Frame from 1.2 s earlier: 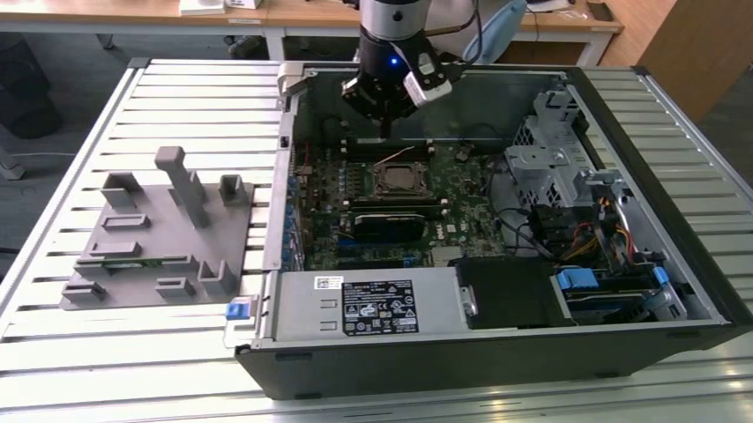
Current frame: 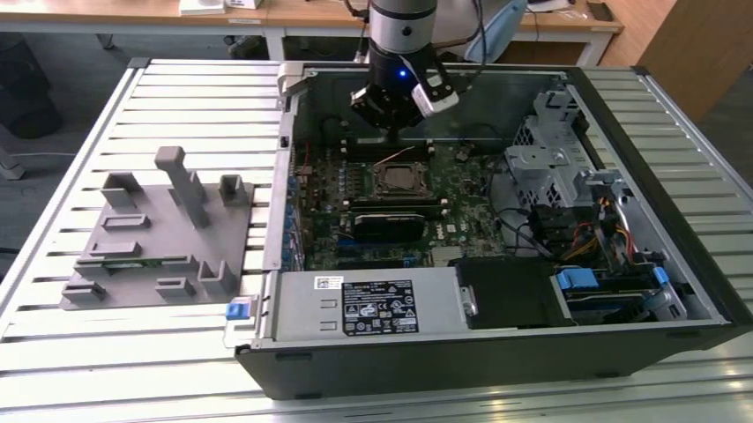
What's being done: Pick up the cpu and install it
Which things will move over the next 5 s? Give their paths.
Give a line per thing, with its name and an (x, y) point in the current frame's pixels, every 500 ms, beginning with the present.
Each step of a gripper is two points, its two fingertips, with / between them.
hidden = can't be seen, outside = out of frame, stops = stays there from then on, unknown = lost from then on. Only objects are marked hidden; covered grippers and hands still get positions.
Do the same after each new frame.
gripper: (391, 145)/(391, 145) (394, 146)/(394, 146) (396, 148)/(395, 149) (398, 149)/(398, 149) (400, 151)/(399, 151) (401, 151)/(401, 151) (403, 152)/(402, 152) (404, 153)/(404, 153) (405, 155)/(405, 155) stops

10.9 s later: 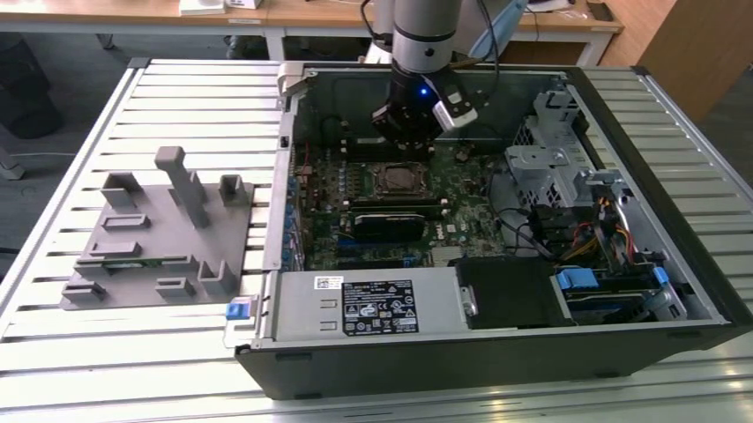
gripper: (407, 160)/(407, 160) (408, 160)/(407, 160) (408, 160)/(407, 160) (408, 161)/(408, 161) (408, 161)/(408, 161) (408, 163)/(408, 163) (409, 164)/(408, 164) (408, 164)/(408, 164) (409, 159)/(409, 159) (410, 150)/(410, 150) (411, 144)/(411, 144)

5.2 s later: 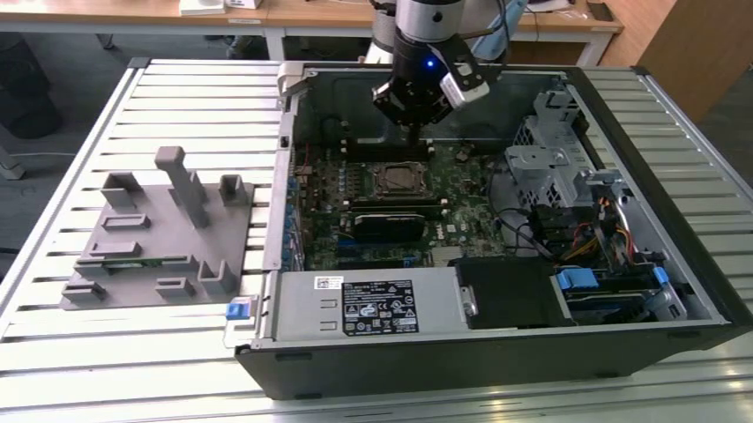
gripper: (411, 144)/(411, 144) (412, 148)/(412, 148) (413, 154)/(413, 154) (414, 160)/(414, 160) (412, 162)/(412, 162) (413, 168)/(412, 168) (414, 174)/(413, 174) (414, 174)/(413, 174) (414, 176)/(413, 176) (409, 178)/(409, 178) (404, 179)/(403, 179)

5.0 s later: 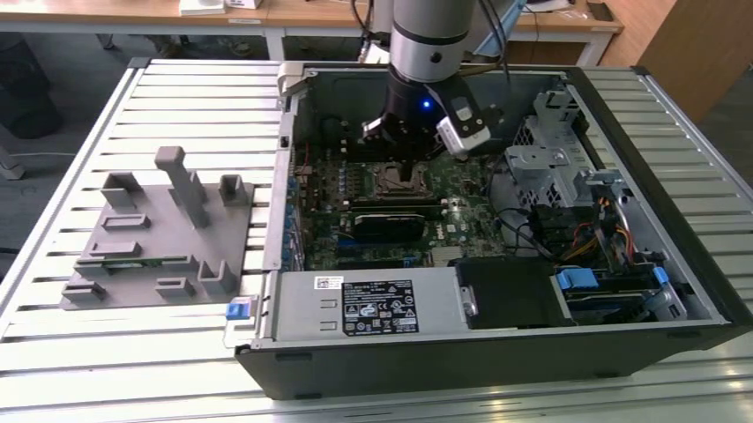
gripper: (404, 179)/(403, 179) (400, 181)/(400, 181) (395, 182)/(395, 182) (394, 184)/(393, 184) (390, 188)/(390, 188) (388, 191)/(388, 191) (387, 195)/(387, 195) (386, 200)/(386, 200) stops

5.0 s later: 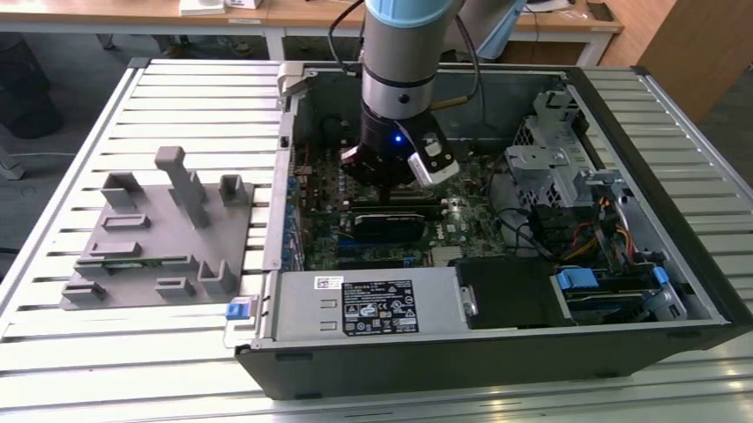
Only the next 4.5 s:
gripper: (383, 200)/(383, 200) (383, 193)/(382, 193) (382, 183)/(382, 183) (383, 178)/(382, 178) (390, 180)/(389, 180) stops

